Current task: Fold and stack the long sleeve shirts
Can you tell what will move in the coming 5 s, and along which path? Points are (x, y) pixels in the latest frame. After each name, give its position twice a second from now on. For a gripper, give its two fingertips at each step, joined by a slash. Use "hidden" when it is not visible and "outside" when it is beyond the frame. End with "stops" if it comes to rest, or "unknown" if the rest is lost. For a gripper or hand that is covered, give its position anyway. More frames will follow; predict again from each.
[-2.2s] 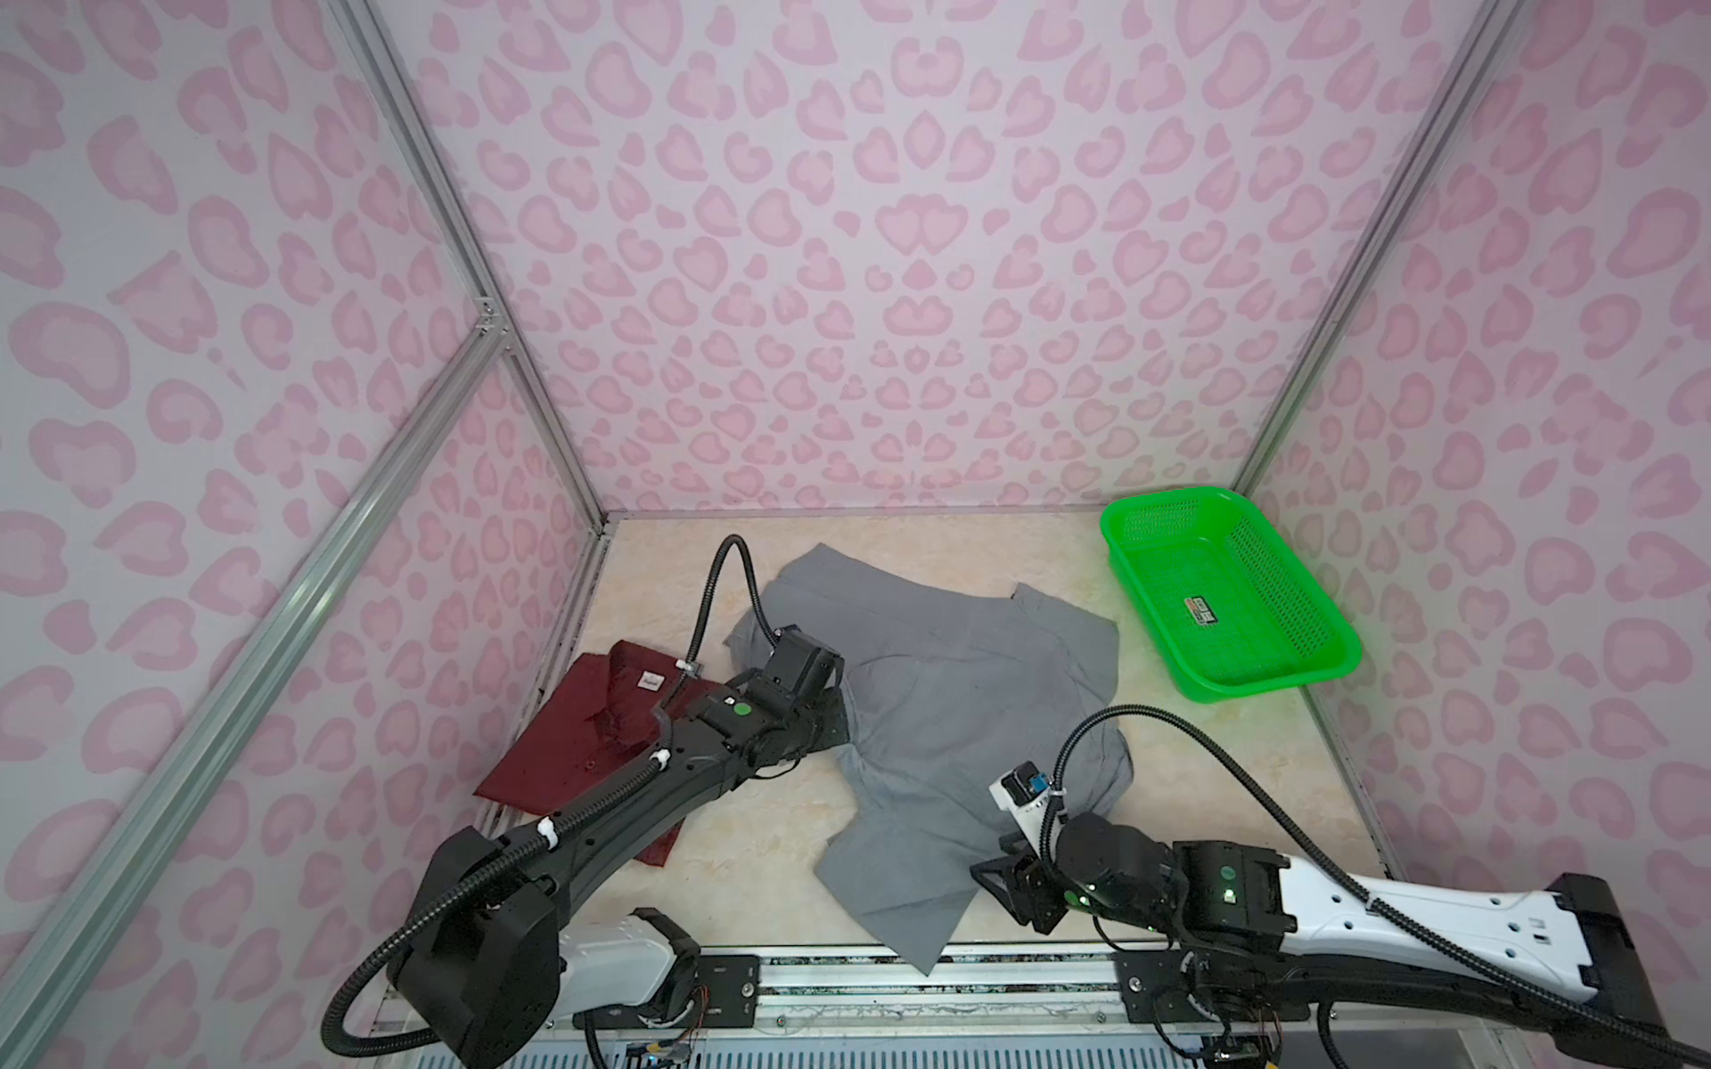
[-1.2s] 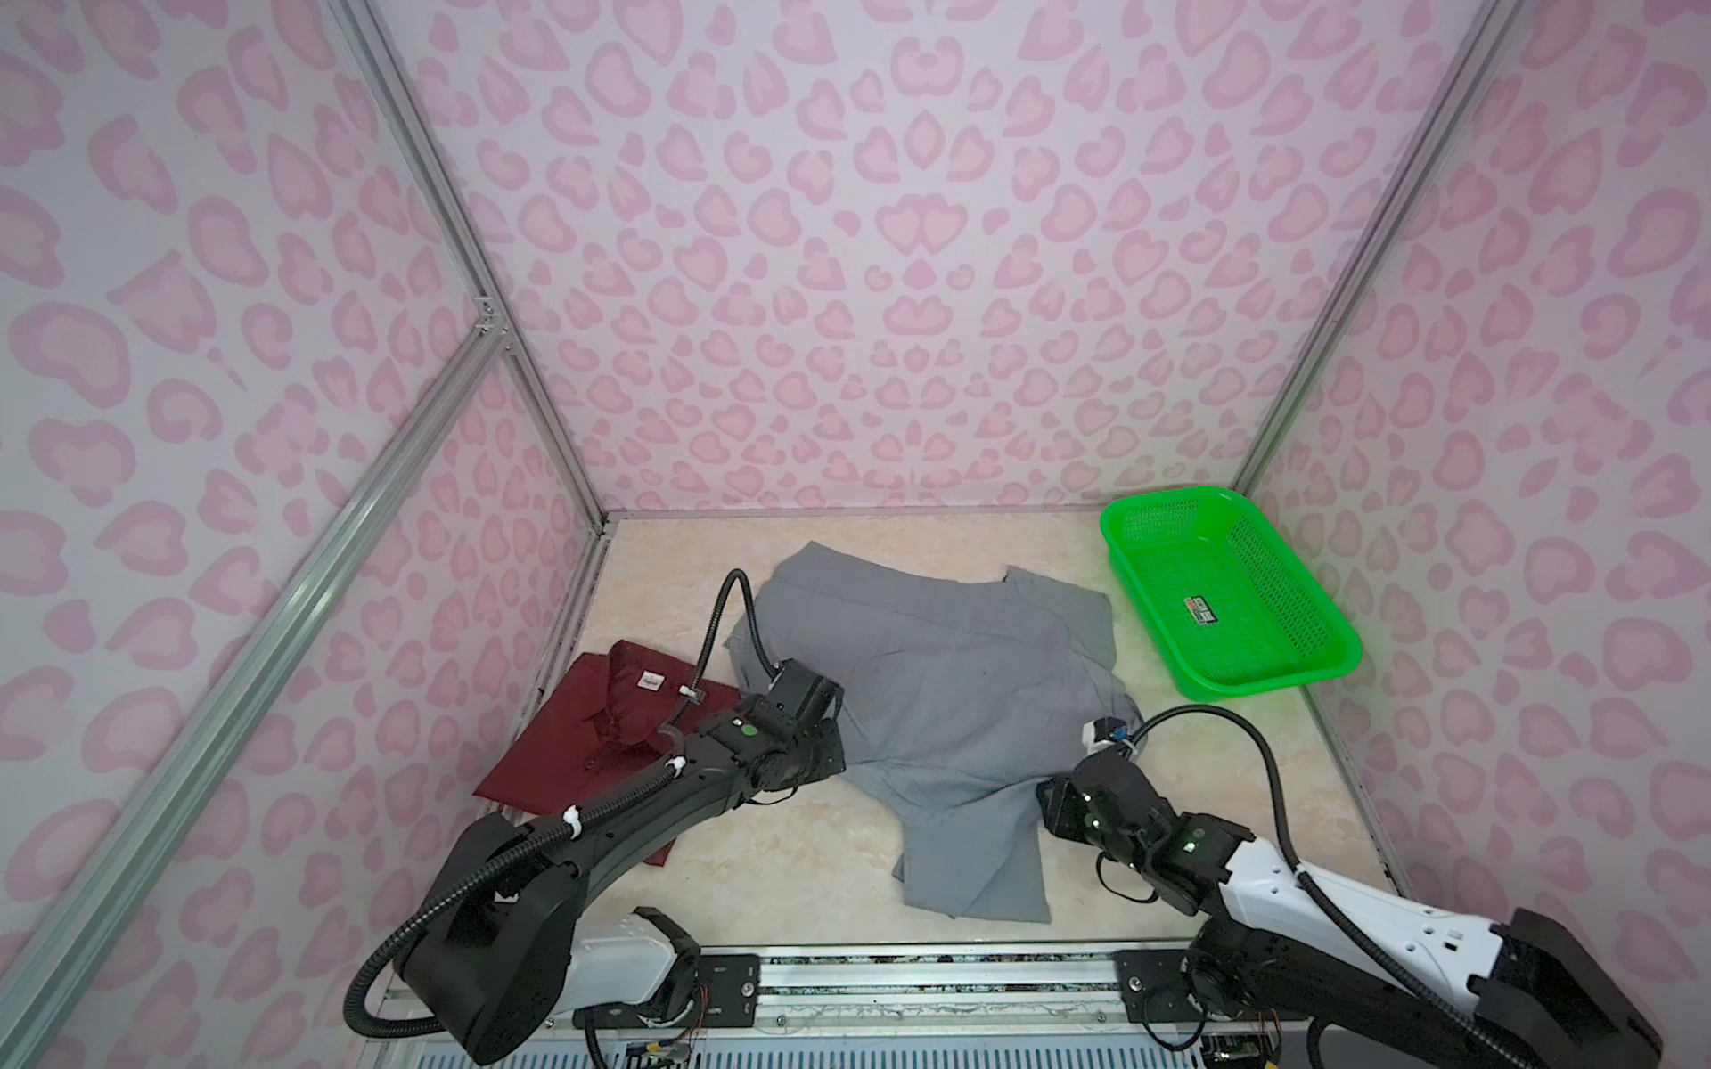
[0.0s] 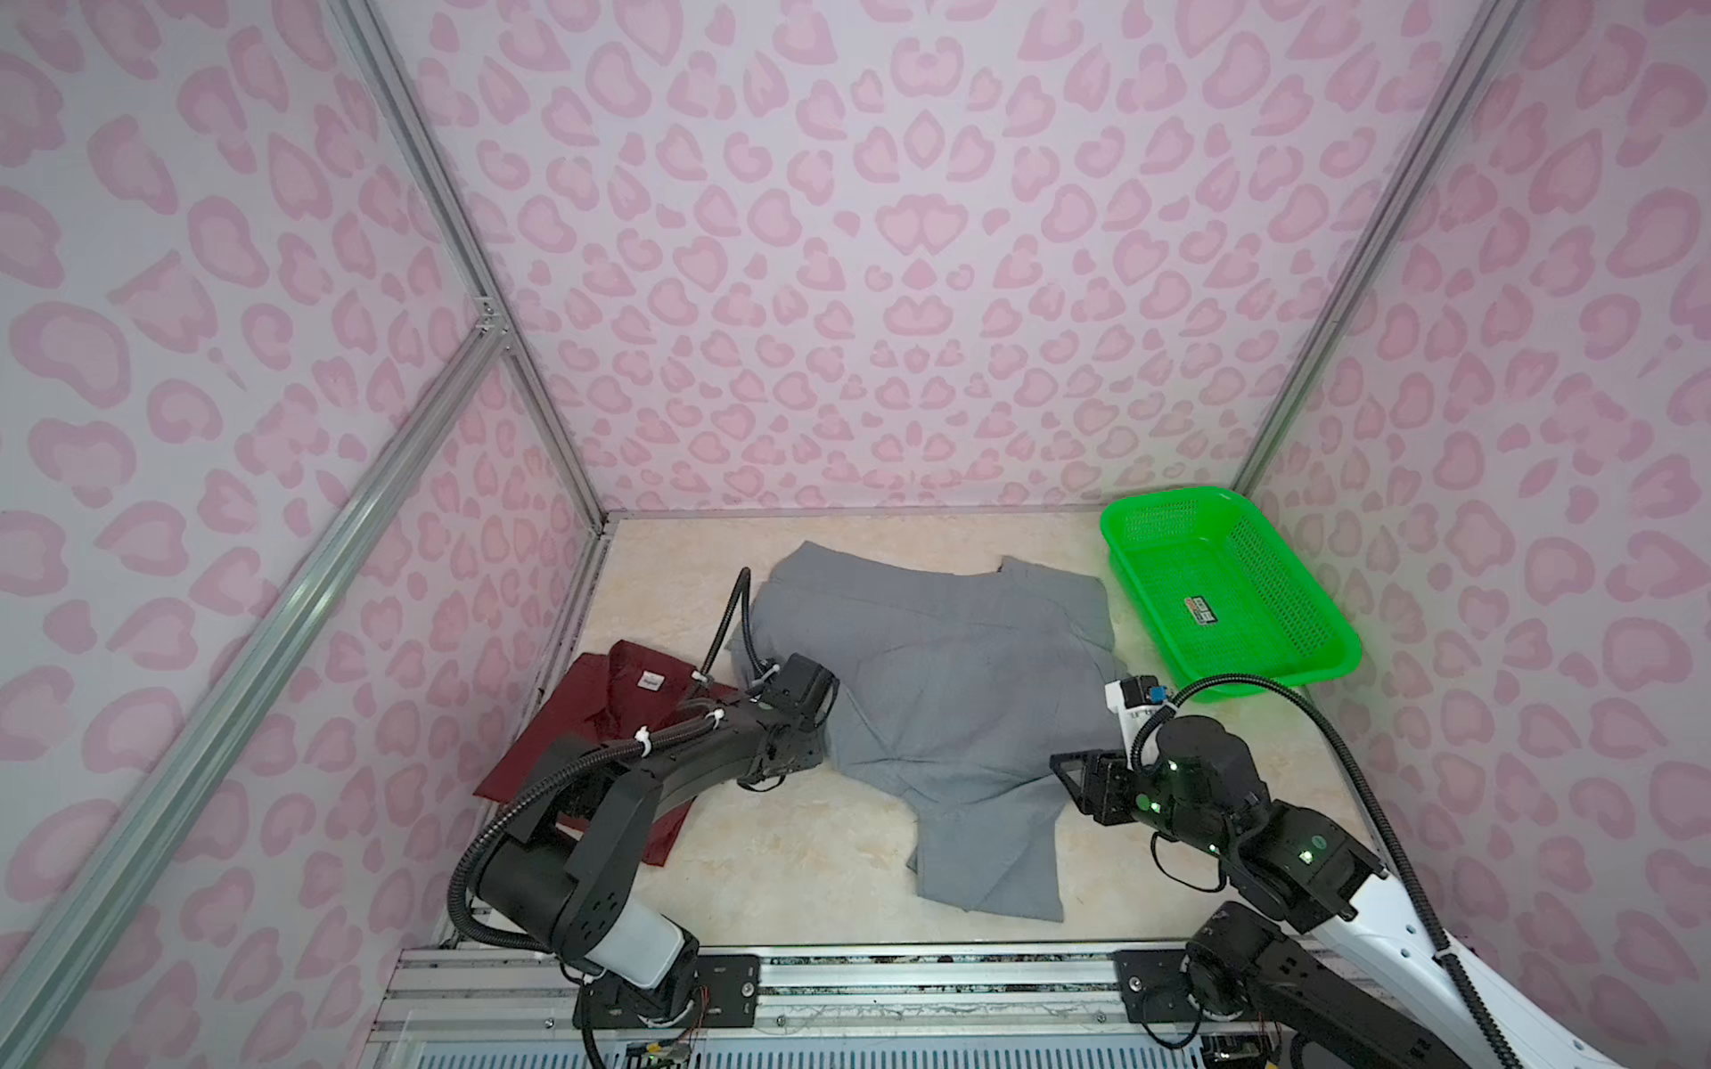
gray long sleeve shirt: (954, 700) (954, 700) (954, 700) (951, 702) (951, 700) (961, 716) (973, 740) stops
robot's left gripper: (770, 756)/(798, 750) (752, 764)/(795, 752) (770, 761)/(773, 760) (769, 741)/(771, 740) (761, 747)/(762, 747) (755, 769)/(756, 769) (753, 774)/(755, 773) (755, 791)/(756, 790) (737, 788)/(777, 770) (740, 759)/(784, 744) (747, 756)/(789, 742)
robot's right gripper: (1051, 761)/(1081, 759) (1027, 799)/(1059, 789) (995, 894)/(1035, 870) (1009, 903)/(1023, 896) (1041, 808)/(1043, 808) (1169, 693)/(1170, 692) (1108, 762)/(1141, 757) (1064, 639)/(1109, 653) (1057, 570)/(1104, 584) (1050, 585)/(1092, 595) (1041, 573)/(1043, 573)

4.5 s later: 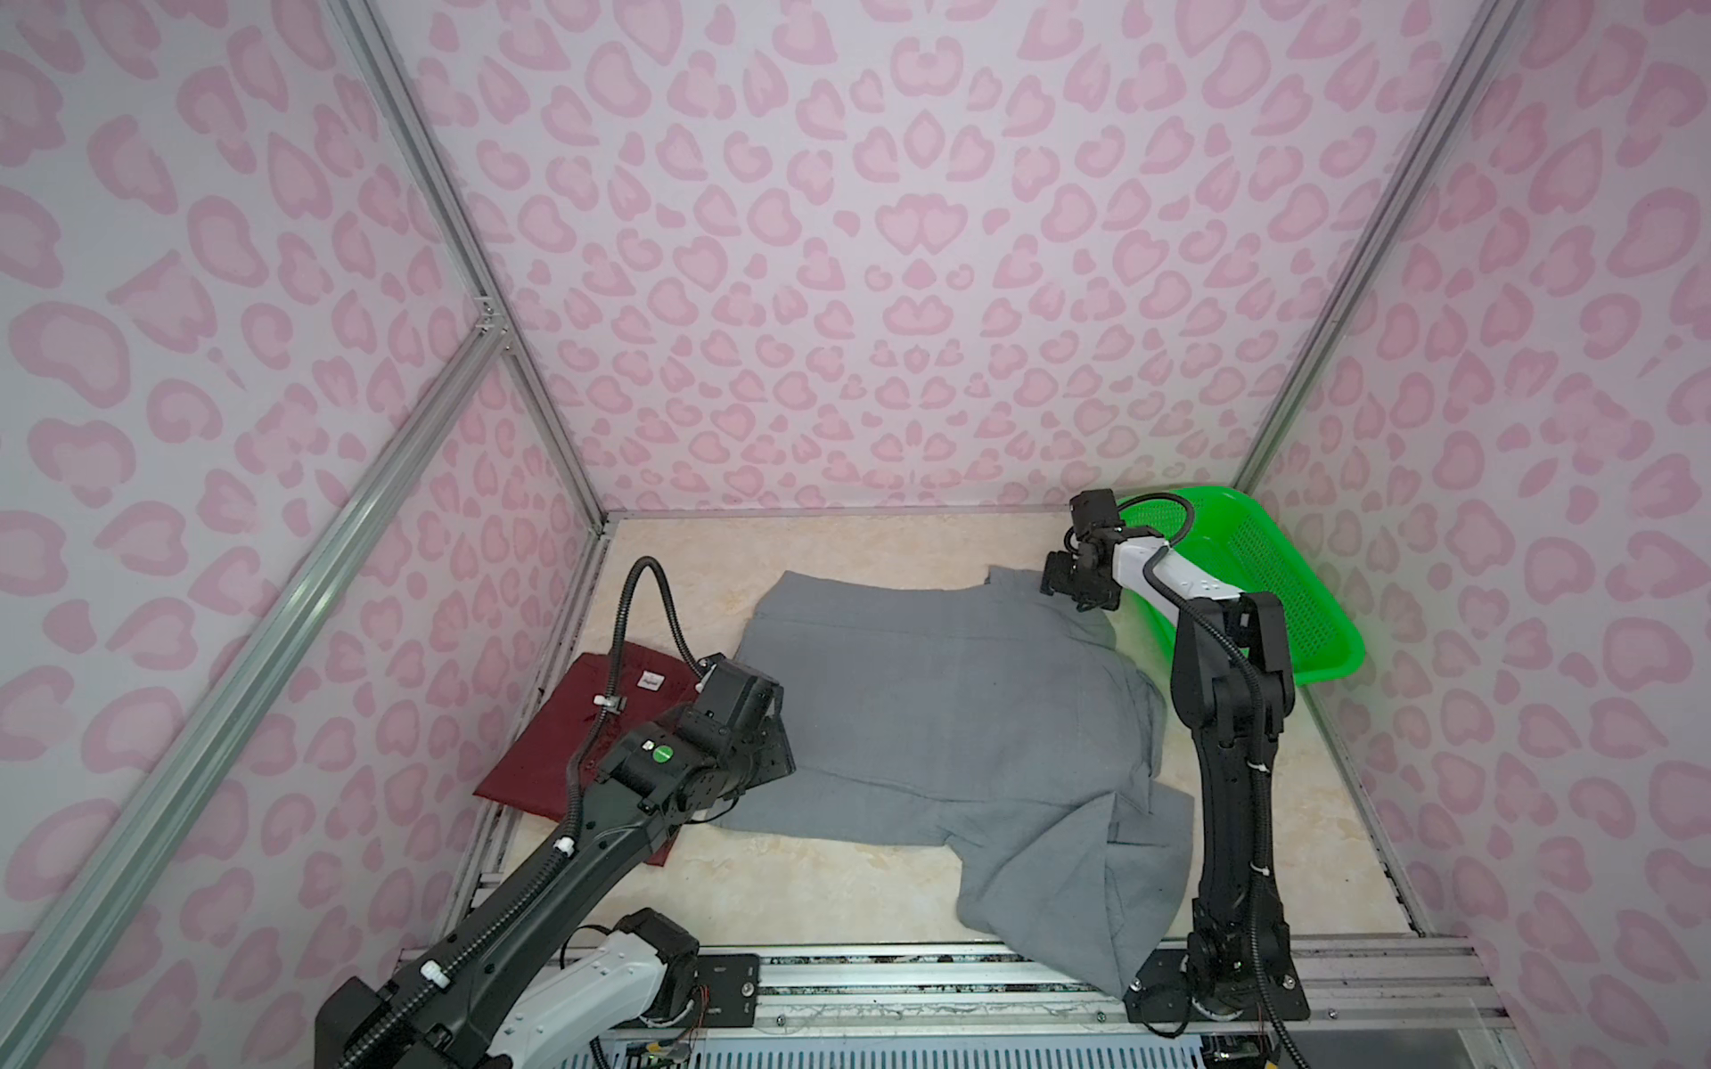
gray long sleeve shirt: (970, 743) (968, 743) (950, 774) (928, 812) stops
robot's right gripper: (1050, 585)/(1092, 595) (1041, 573)/(1043, 573) (966, 756)/(968, 755) (928, 770)/(973, 762) (1015, 733)/(1059, 750) (1016, 763)/(1041, 774) (996, 726)/(998, 726) (953, 684)/(955, 683) (931, 791)/(954, 781) (1019, 786)/(1054, 793) (991, 761)/(1011, 767)

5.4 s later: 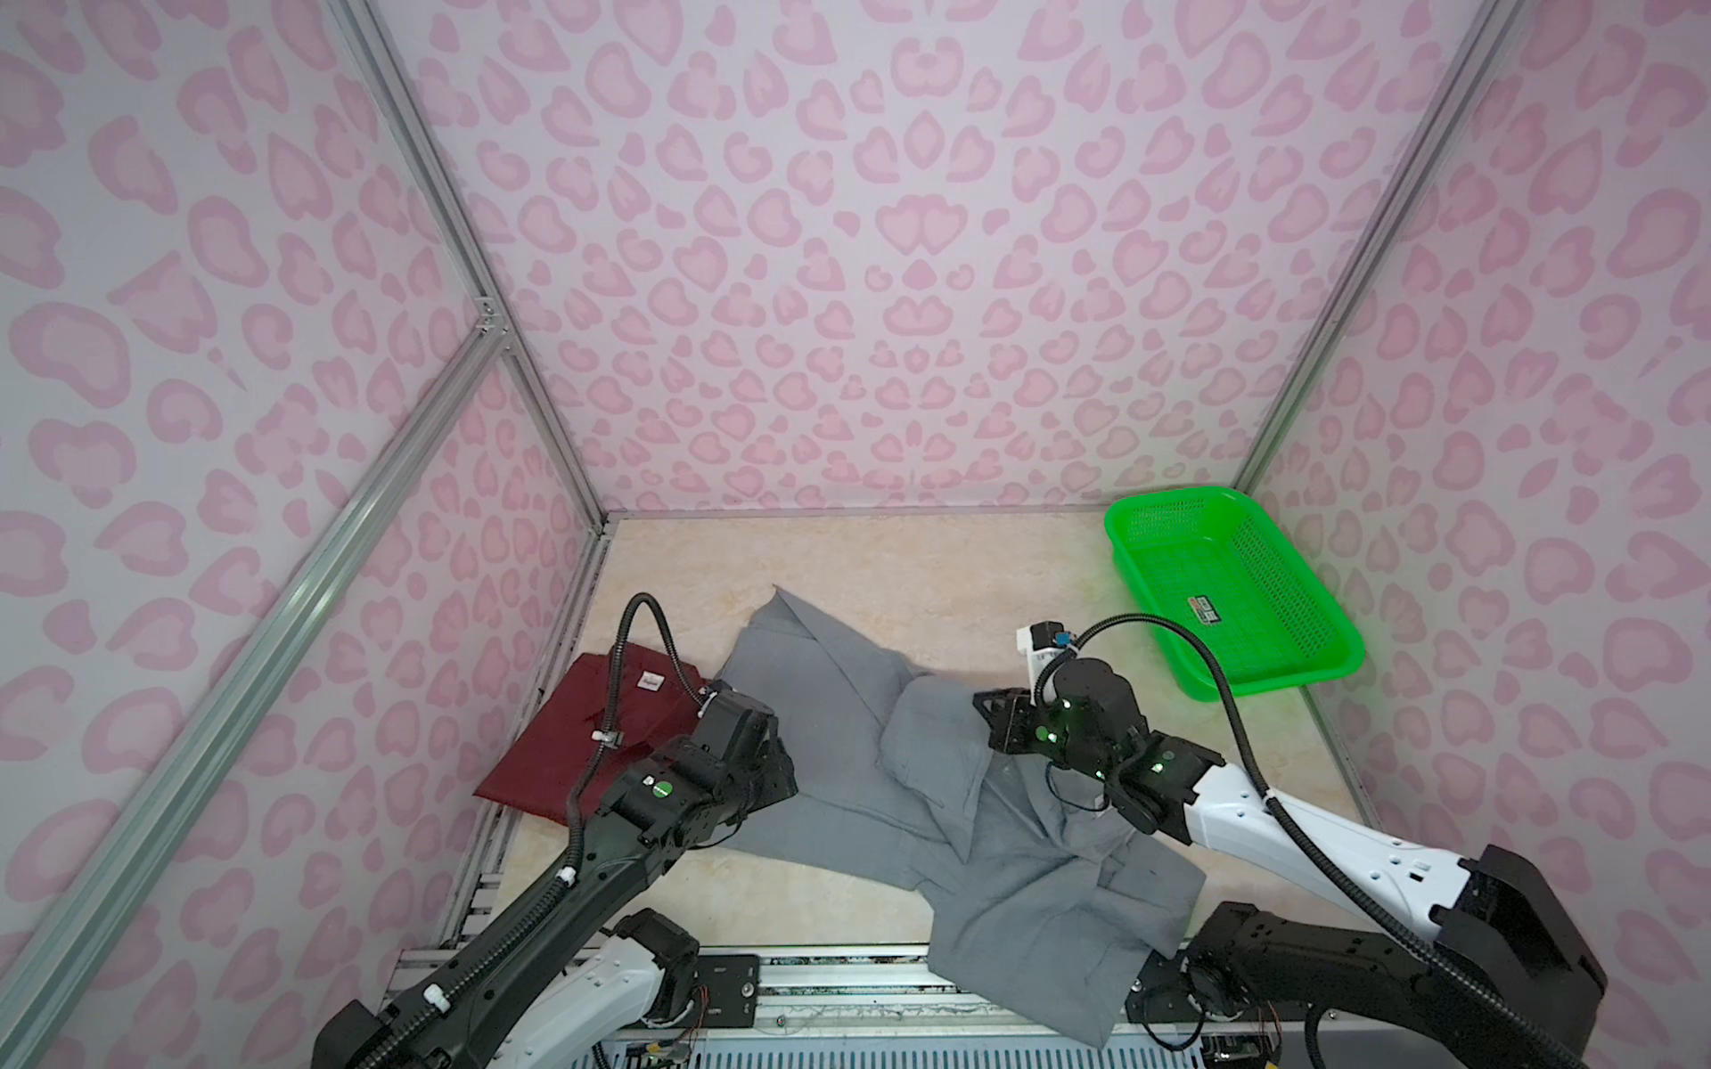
gray long sleeve shirt: (928, 810) (921, 813) (925, 804) (917, 812) (917, 812) (917, 812) (944, 788) (958, 753) (951, 739) stops
robot's left gripper: (752, 779)/(790, 763) (746, 779)/(785, 764) (746, 781)/(785, 765) (745, 777)/(784, 762) (742, 777)/(781, 761) (742, 774)/(781, 758) (742, 713)/(784, 699) (741, 645)/(781, 630) (751, 600)/(788, 584) (764, 557)/(798, 538) (767, 594)/(798, 577)
robot's right gripper: (975, 701)/(976, 701) (908, 748)/(909, 747) (971, 689)/(972, 688) (885, 880)/(905, 847) (970, 784)/(1004, 770) (983, 789)/(984, 788) (1077, 558)/(1079, 558) (1128, 346)/(1130, 346) (1084, 272)/(1086, 271) (1057, 338)/(1059, 337) (1064, 339)/(1067, 338)

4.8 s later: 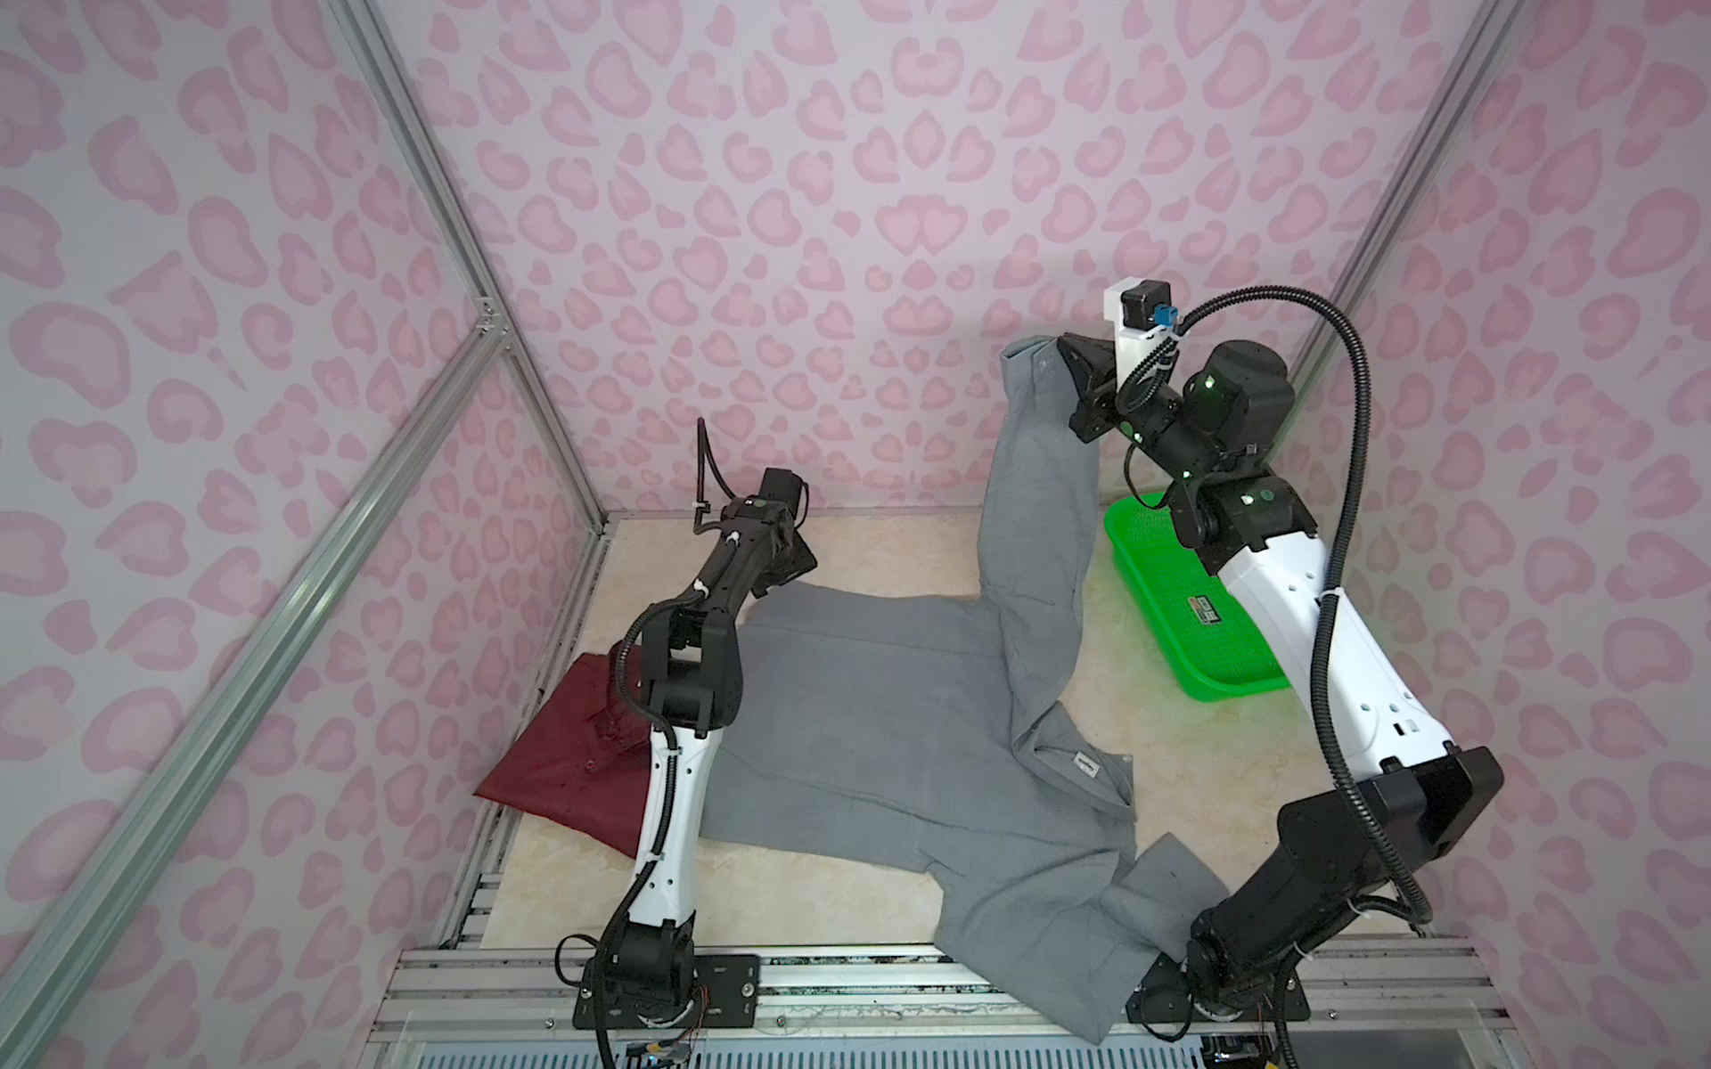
gray long sleeve shirt: (949, 740) (949, 740) (950, 740) (952, 740) (944, 740) (941, 770) (953, 764) (952, 766) stops
robot's left gripper: (768, 584)/(801, 566) (769, 592)/(789, 581) (775, 581)/(776, 581) (759, 603)/(760, 603) (747, 550)/(747, 549) (742, 613)/(743, 612) (736, 640)/(737, 640) (738, 652)/(739, 651) (741, 655)/(742, 655) (745, 665)/(746, 665) (745, 673)/(746, 672)
robot's right gripper: (1061, 340)/(1063, 339) (1070, 332)/(1071, 331) (1091, 320)/(1093, 319) (1101, 318)/(1102, 317) (1101, 372)/(1102, 371) (1032, 509)/(1033, 508) (1072, 352)/(1073, 350) (1040, 346)/(1042, 345) (1021, 492)/(1058, 490) (991, 705)/(1025, 689) (1004, 767)/(1034, 751)

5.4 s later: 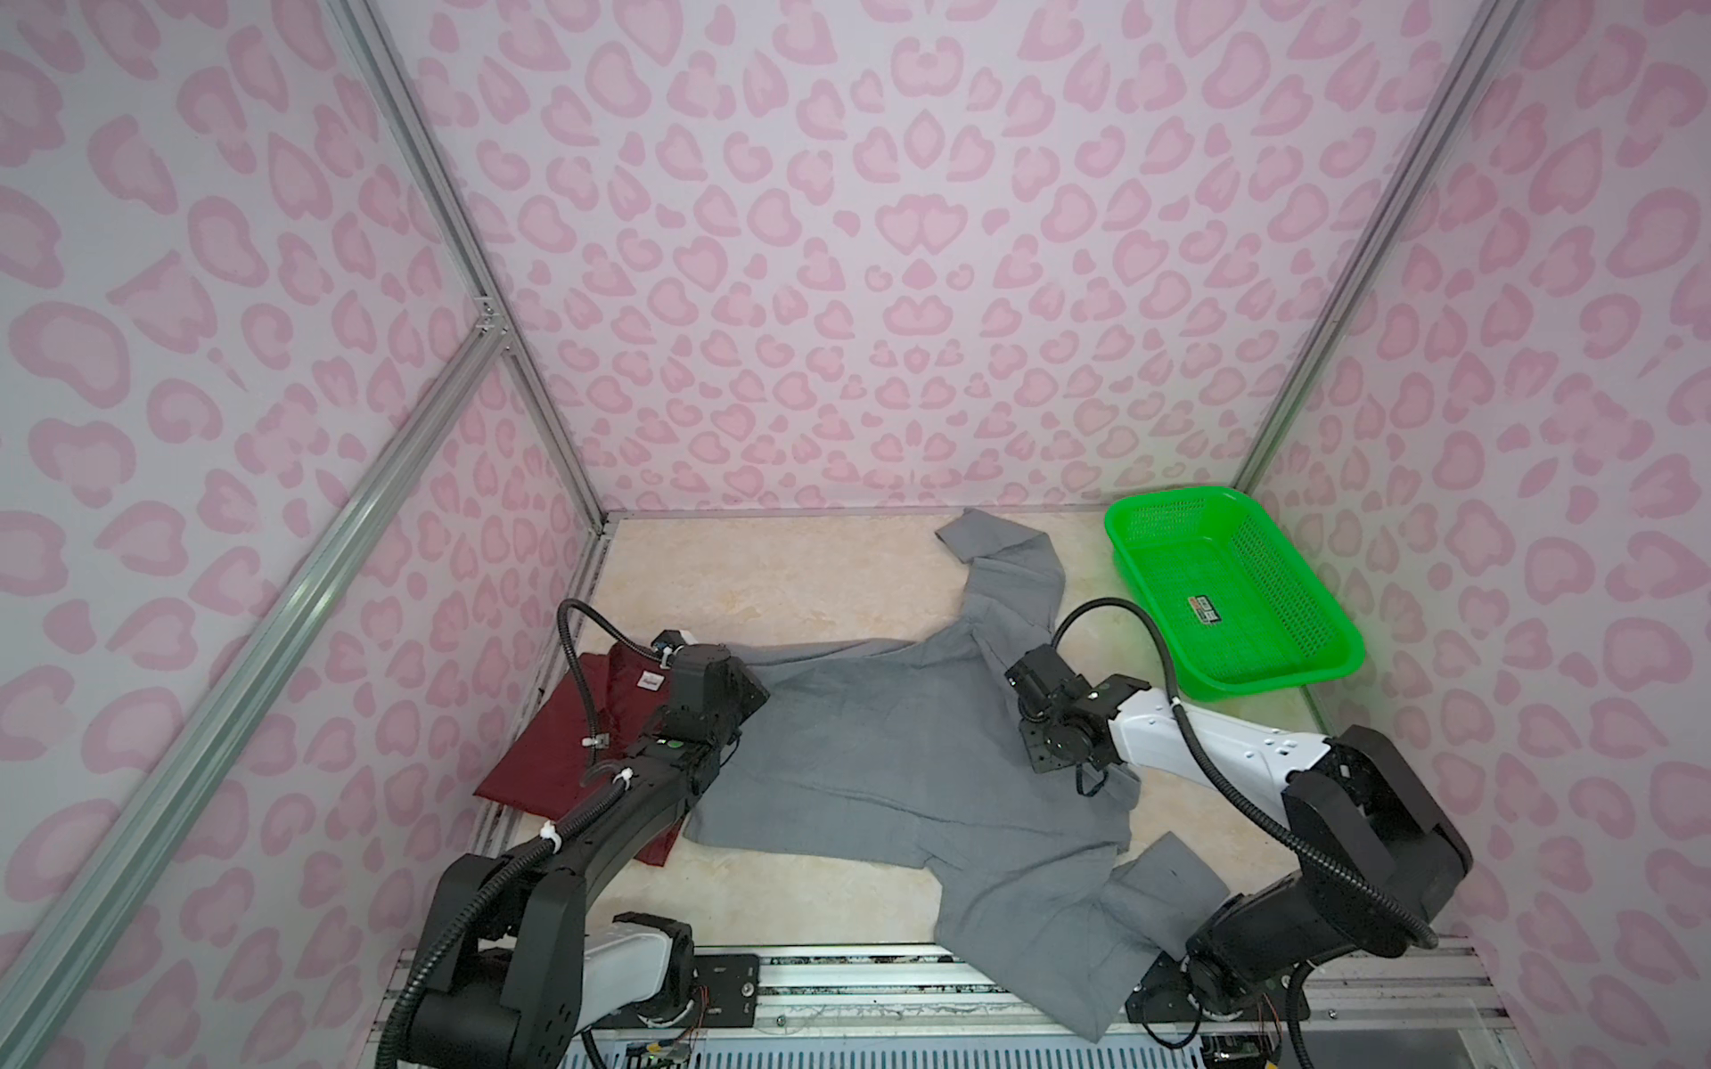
robot's left gripper: (745, 676)/(745, 676) (743, 677)/(744, 677) (744, 663)/(744, 662) (748, 649)/(748, 649) (759, 655)/(760, 655) (755, 649)/(756, 649) (750, 649)/(751, 649) (749, 642)/(750, 642) (745, 625)/(745, 625) (747, 658)/(748, 658) (759, 685)/(760, 685)
robot's right gripper: (1039, 747)/(1071, 738) (1091, 695)/(1118, 704) (1038, 650)/(1062, 659) (1080, 631)/(1106, 645) (960, 522)/(994, 522) (940, 555)/(969, 548) (956, 560)/(965, 557) (964, 519)/(966, 519) (1024, 435)/(1026, 435) (969, 556)/(998, 544) (916, 586)/(950, 567)

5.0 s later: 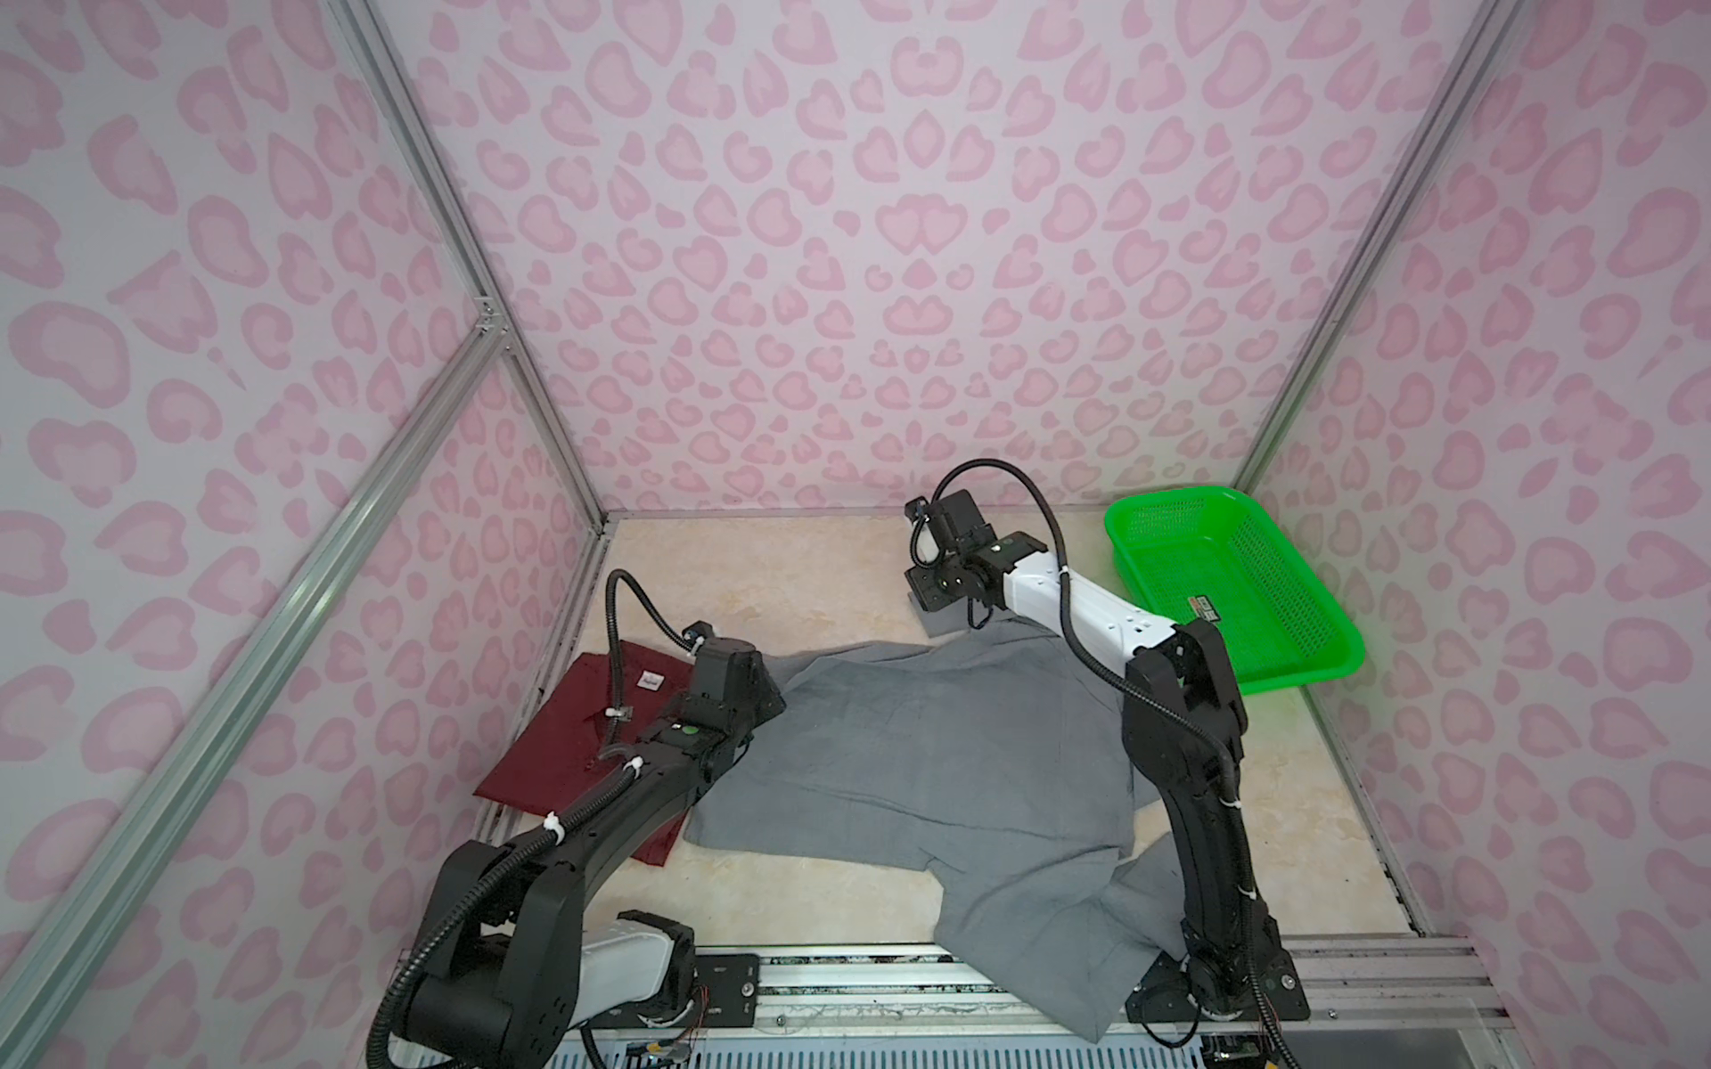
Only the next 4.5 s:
robot's left gripper: (759, 685)/(760, 685) (757, 687)/(758, 686) (758, 690)/(758, 690) (755, 666)/(756, 665) (749, 613)/(749, 612) (747, 612)/(748, 612) (744, 646)/(745, 646) (727, 659)/(752, 644) (697, 645)/(728, 621) (672, 651)/(708, 624)
robot's right gripper: (916, 586)/(950, 567) (922, 613)/(954, 595) (939, 605)/(941, 605) (975, 516)/(977, 516) (1086, 458)/(1088, 458) (1167, 487)/(1169, 487) (1144, 619)/(1146, 618) (1134, 716)/(1136, 715) (1085, 737)/(1087, 736) (1032, 708)/(1034, 706)

